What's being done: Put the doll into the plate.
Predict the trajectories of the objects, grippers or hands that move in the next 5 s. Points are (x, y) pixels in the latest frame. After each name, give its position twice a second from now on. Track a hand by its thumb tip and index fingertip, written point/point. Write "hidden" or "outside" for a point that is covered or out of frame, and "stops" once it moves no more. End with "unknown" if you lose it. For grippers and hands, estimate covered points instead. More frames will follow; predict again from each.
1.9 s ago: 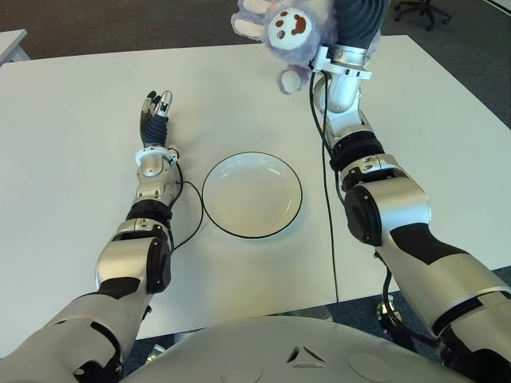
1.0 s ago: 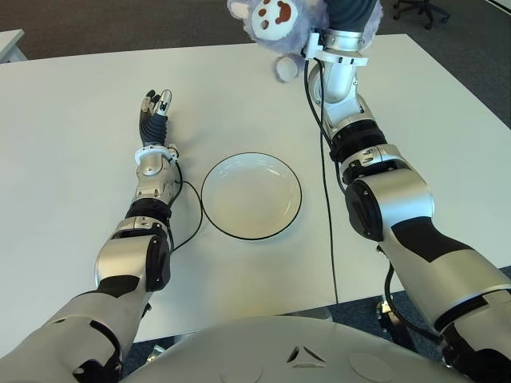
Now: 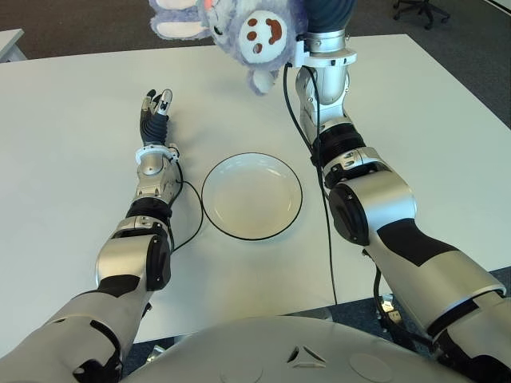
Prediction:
purple plush bunny doll: (257, 18) (257, 19) (255, 23) (253, 26) (254, 30) (273, 37) (286, 45) (276, 58) (260, 77) (244, 91) (244, 99)
right robot hand: outside outside outside outside outside outside (259, 18)/(268, 1) (254, 38)/(253, 11) (248, 55)/(240, 32) (243, 71)/(231, 50) (243, 80)/(230, 65)

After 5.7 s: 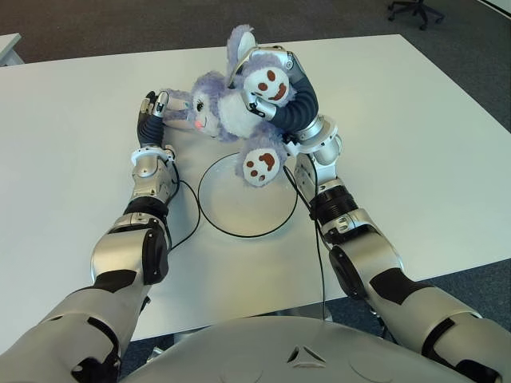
purple plush bunny doll: (243, 109) (244, 119) (242, 124) (241, 130) (243, 136) (243, 137) (244, 138) (246, 136) (245, 141) stops
right robot hand: (243, 94)/(228, 86) (247, 106)/(232, 97) (242, 114)/(228, 105) (239, 125)/(224, 115) (237, 140)/(222, 128) (238, 144)/(222, 132) (238, 148)/(222, 136) (237, 155)/(221, 142) (233, 167)/(219, 154) (226, 172)/(212, 157) (222, 171)/(206, 155)

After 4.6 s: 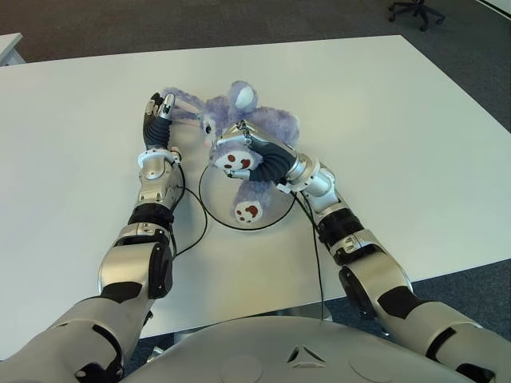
right robot hand: (225, 172)/(211, 157) (221, 171)/(204, 155) (224, 188)/(192, 144) (226, 194)/(178, 124) (224, 192)/(179, 122) (225, 188)/(180, 116) (238, 188)/(183, 112) (253, 187)/(189, 101) (268, 185)/(196, 87) (281, 180)/(209, 71) (297, 161)/(231, 35)

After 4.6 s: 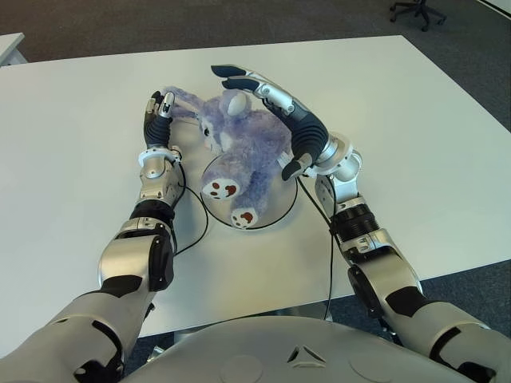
right robot hand: (283, 179)/(212, 68) (300, 156)/(236, 26) (296, 11)/(291, 0) (303, 32)/(295, 0) (310, 52)/(299, 0) (313, 58)/(298, 0) (312, 55)/(294, 0) (311, 52)/(292, 0) (311, 49)/(293, 0) (306, 48)/(298, 4) (301, 47)/(303, 8)

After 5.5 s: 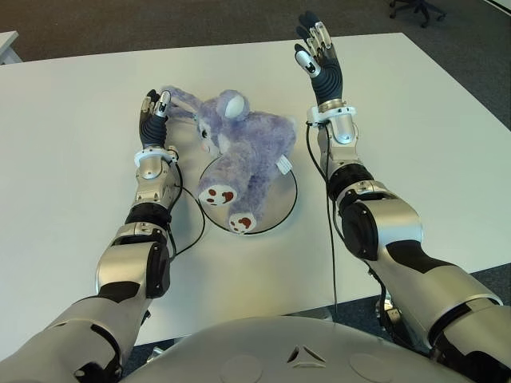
right robot hand: (296, 45)/(308, 12) (291, 53)/(301, 19) (285, 62)/(297, 40) (284, 72)/(297, 57) (285, 74)/(298, 63) (285, 79)/(299, 68) (289, 82)/(303, 72) (293, 86)/(307, 77) (296, 89)/(311, 81) (298, 91)/(313, 84) (298, 94)/(314, 86)

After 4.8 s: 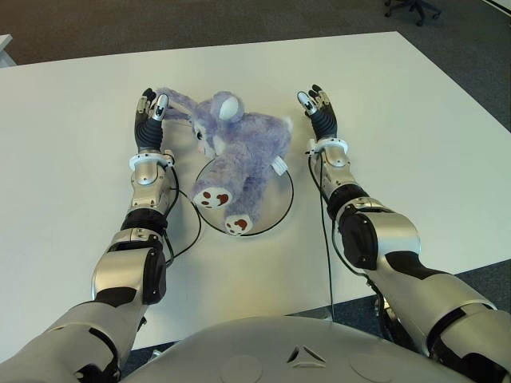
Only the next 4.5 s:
right robot hand: (299, 93)/(314, 85) (297, 95)/(314, 86) (296, 97)/(313, 86) (294, 101)/(312, 86) (291, 105)/(310, 87) (289, 109)/(309, 88) (289, 110)/(306, 89) (290, 110)/(304, 90) stops

